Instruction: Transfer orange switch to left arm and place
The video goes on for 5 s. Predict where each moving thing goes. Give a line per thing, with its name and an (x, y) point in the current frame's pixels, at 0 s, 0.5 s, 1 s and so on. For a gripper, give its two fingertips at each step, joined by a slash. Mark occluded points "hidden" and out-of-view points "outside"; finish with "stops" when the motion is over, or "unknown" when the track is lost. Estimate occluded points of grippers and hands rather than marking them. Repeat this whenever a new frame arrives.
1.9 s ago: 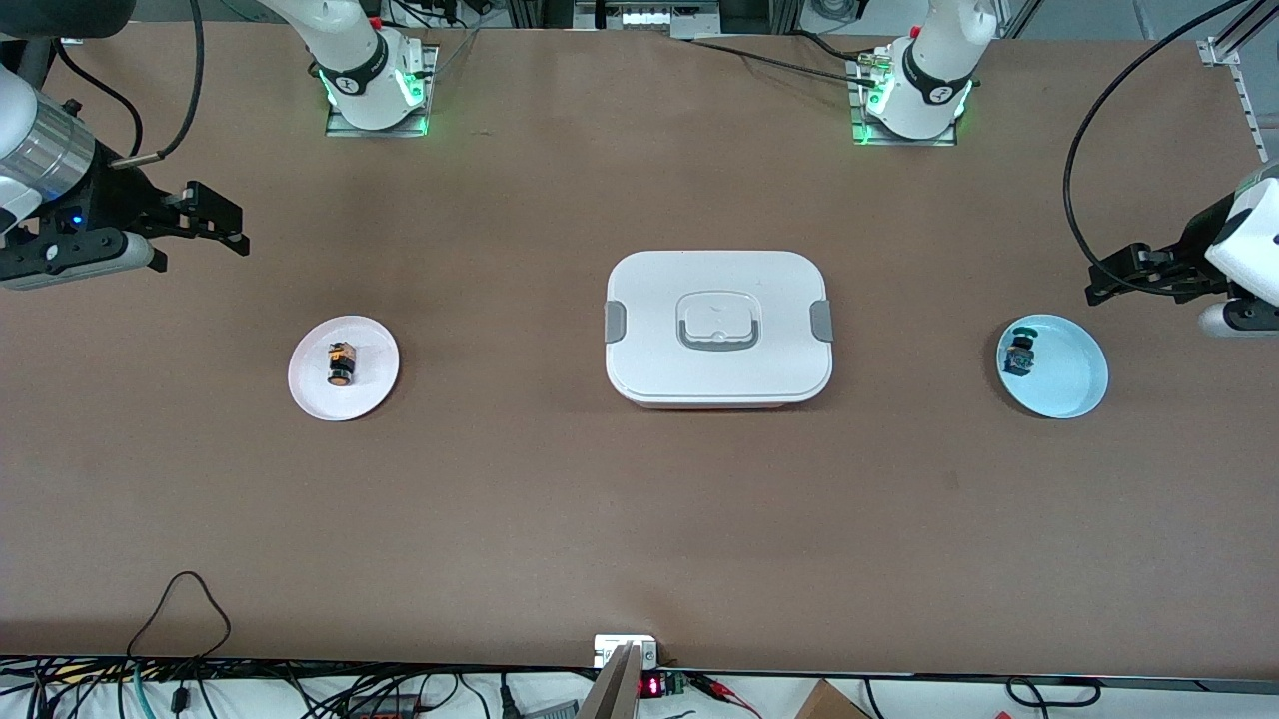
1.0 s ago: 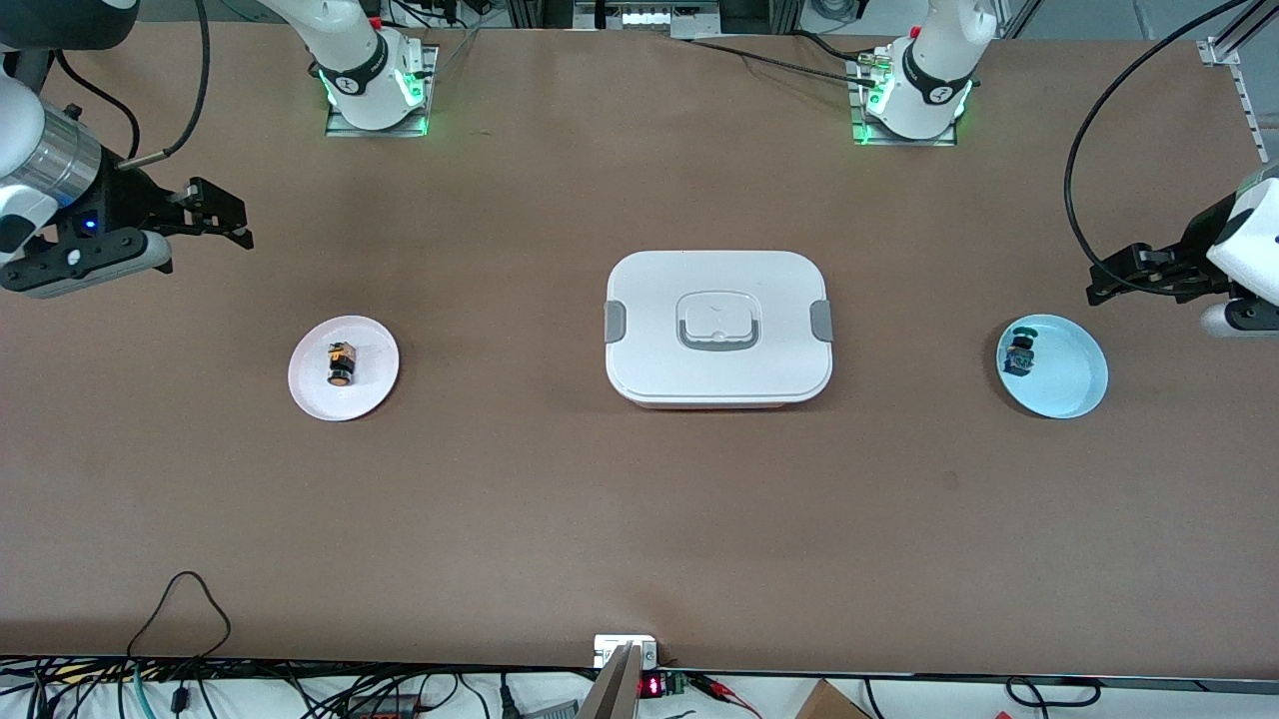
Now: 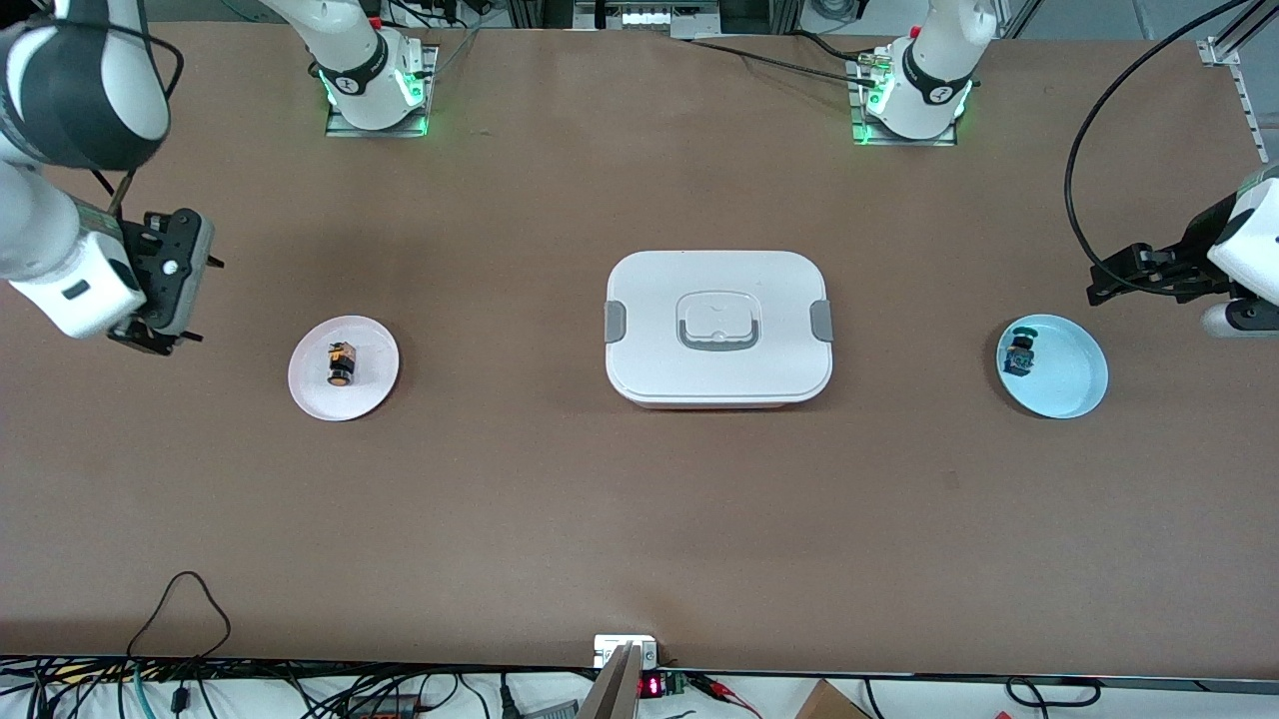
robot's right gripper: (193, 335)/(214, 268) (244, 372)/(244, 311) (286, 384)/(284, 329) (313, 392)/(315, 341) (320, 390)/(323, 340) (324, 393)/(328, 344) (329, 395)/(333, 346) (332, 395)/(335, 346) (333, 394)/(337, 346) (336, 394)/(340, 346) (339, 391)/(343, 354)

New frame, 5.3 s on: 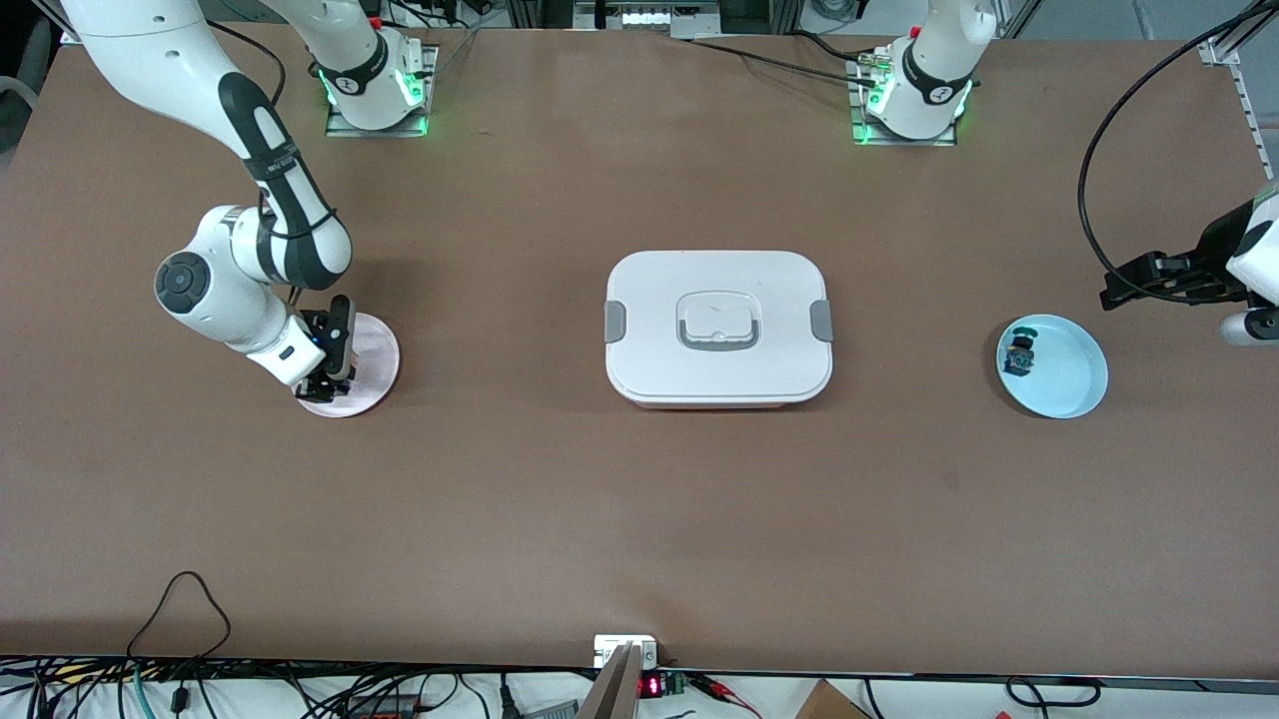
orange and black switch: (342, 362) (324, 356) (278, 319) (223, 270) (192, 225) (238, 235) (339, 248) (456, 274) (578, 305) (669, 285) (743, 265)
robot's left gripper: (1106, 302)/(1185, 298) (1108, 302)/(1187, 298) (1106, 302)/(1185, 298) (1078, 309)/(1153, 307) (1054, 306)/(1126, 305) (1014, 279)/(1073, 280) (988, 271)/(1041, 276) (944, 259)/(975, 281) (904, 258)/(913, 284) (875, 258)/(865, 287) (818, 284)/(802, 300)
robot's right gripper: (339, 392)/(343, 354) (323, 384)/(325, 343) (278, 358)/(282, 313) (212, 298)/(219, 246) (185, 261)/(194, 205) (238, 265)/(242, 209) (363, 273)/(354, 217) (452, 304)/(438, 247) (591, 335)/(586, 275) (681, 323)/(681, 263) (760, 291)/(766, 231)

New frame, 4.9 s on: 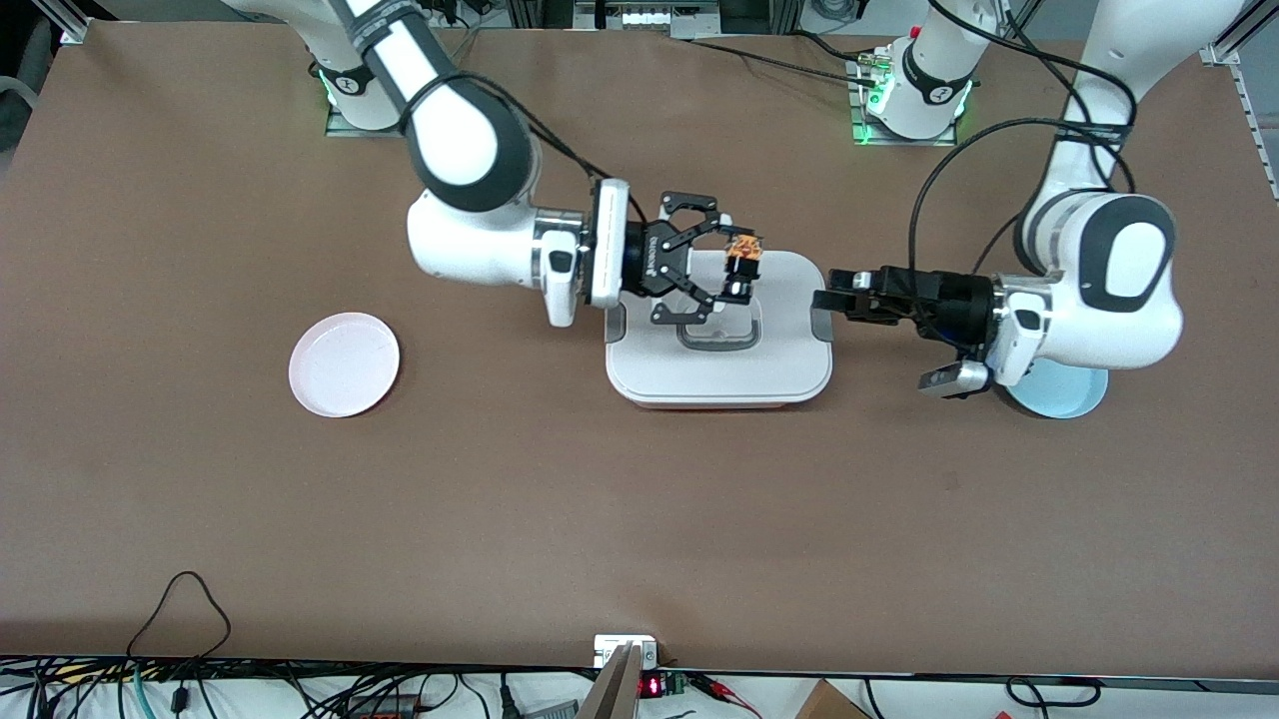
orange and black switch: (741, 266) (751, 263) (760, 260) (760, 264) (759, 268) (759, 268) (759, 268) (759, 268) (757, 269) (767, 269) (828, 273)
robot's left gripper: (828, 280)/(813, 299) (812, 292)/(793, 303) (804, 276)/(786, 284) (792, 244)/(776, 257) (783, 244)/(769, 258) (771, 244)/(760, 258) (756, 245)/(751, 252) (754, 245)/(750, 251) (748, 252)/(745, 258) (755, 250)/(751, 257) (822, 257)/(821, 264)
robot's right gripper: (749, 297)/(754, 237) (778, 275)/(785, 216) (771, 285)/(778, 227) (767, 295)/(774, 237) (767, 295)/(774, 237) (767, 295)/(774, 237) (767, 295)/(774, 237) (767, 295)/(774, 238) (738, 318)/(746, 241) (587, 337)/(576, 260) (436, 285)/(413, 212)

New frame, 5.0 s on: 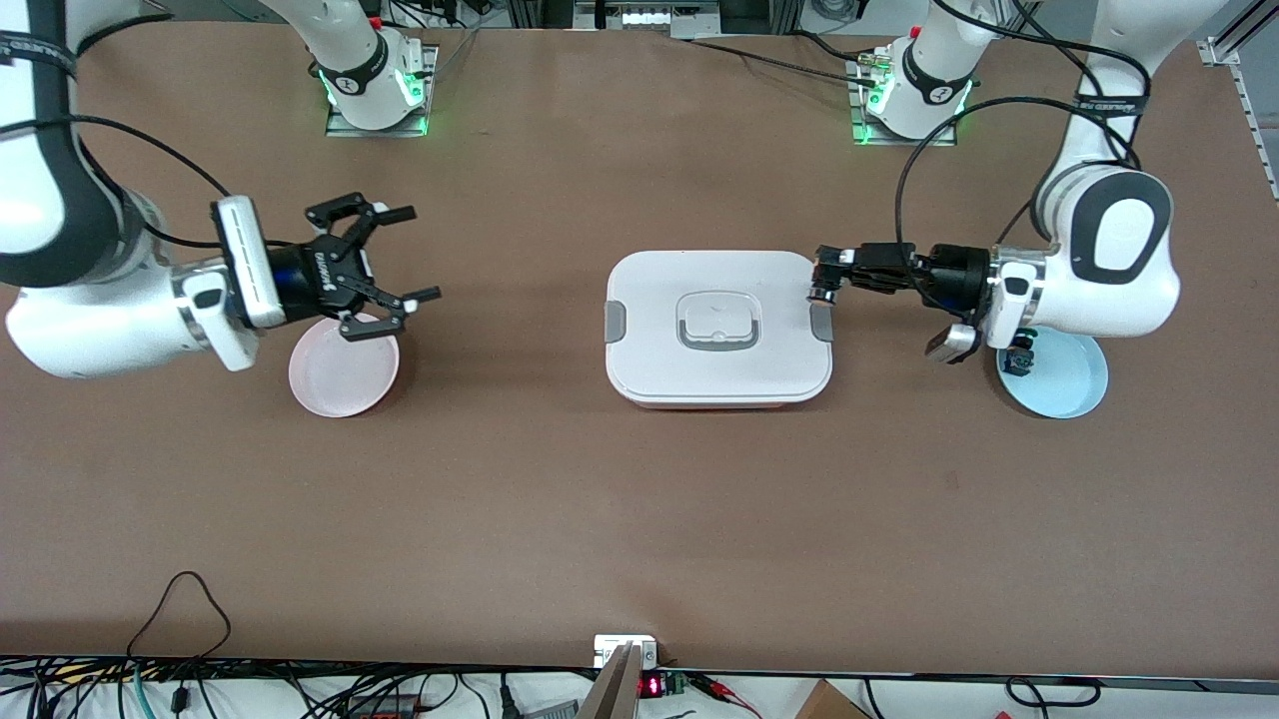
orange and black switch: (825, 274) (887, 270) (970, 272) (1043, 268) (1082, 290) (1103, 313) (1115, 333) (1111, 347) (1089, 352) (1067, 349) (1069, 348)
robot's left gripper: (818, 257)/(818, 264) (879, 251)/(882, 262) (968, 252)/(975, 266) (1045, 249)/(1054, 267) (1086, 276)/(1092, 297) (1119, 301)/(1122, 322) (1128, 328)/(1131, 348) (1124, 337)/(1126, 357) (1099, 345)/(1101, 363) (1074, 343)/(1075, 361) (1077, 342)/(1078, 360)
robot's right gripper: (441, 287)/(418, 214) (376, 253)/(353, 178) (262, 234)/(270, 160) (156, 195)/(214, 145) (133, 197)/(209, 166) (87, 209)/(176, 187) (118, 252)/(203, 236) (135, 243)/(215, 225) (119, 225)/(196, 209) (117, 226)/(196, 209) (130, 235)/(212, 215)

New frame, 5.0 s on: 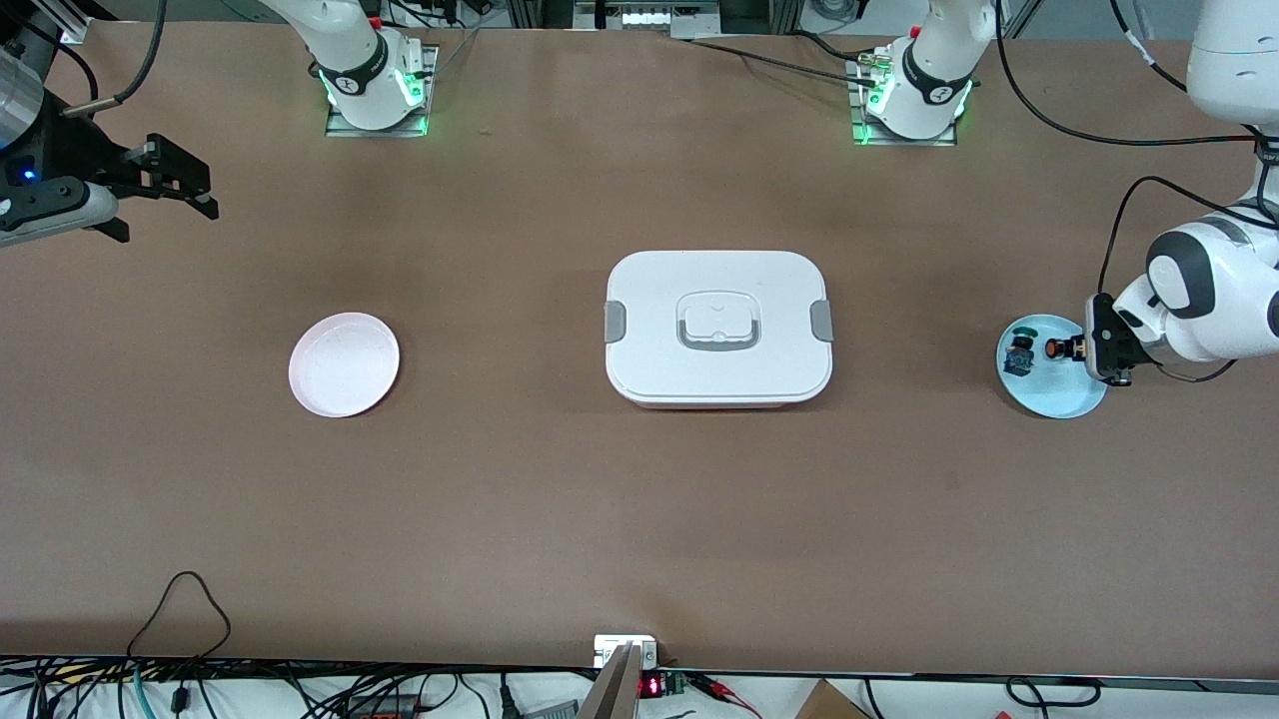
robot's left gripper: (1077, 342)/(1078, 360) (1074, 342)/(1075, 360) (1064, 335)/(1068, 373) (1076, 321)/(1080, 372) (1128, 318)/(1135, 376) (1171, 346)/(1184, 409) (1178, 343)/(1204, 411) (1146, 313)/(1195, 371) (1123, 307)/(1186, 350) (1127, 315)/(1205, 336) (1083, 301)/(1161, 311)
robot's right gripper: (130, 235)/(211, 214) (138, 243)/(220, 222) (136, 248)/(218, 227) (135, 245)/(217, 225) (143, 262)/(223, 242) stops

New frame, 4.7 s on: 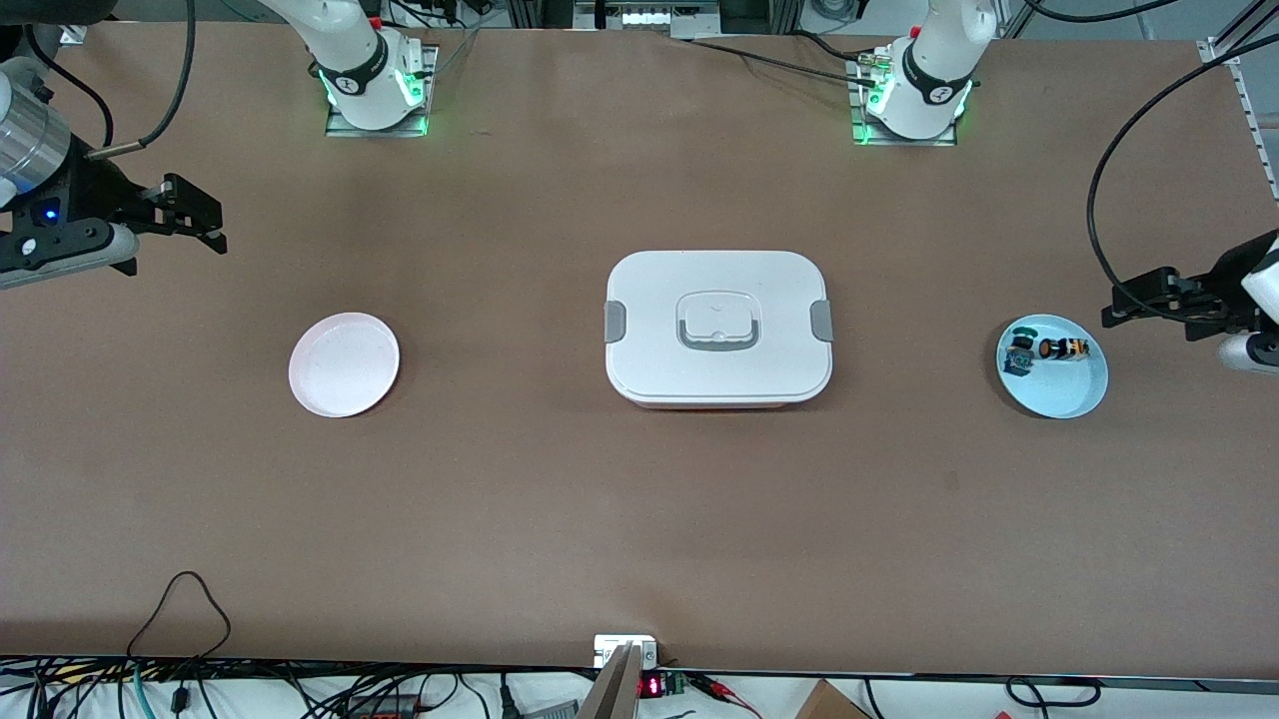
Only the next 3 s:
robot's left gripper: (1107, 319)/(1184, 332) (1088, 287)/(1166, 296) (1084, 278)/(1161, 285) (1072, 262)/(1147, 265) stops

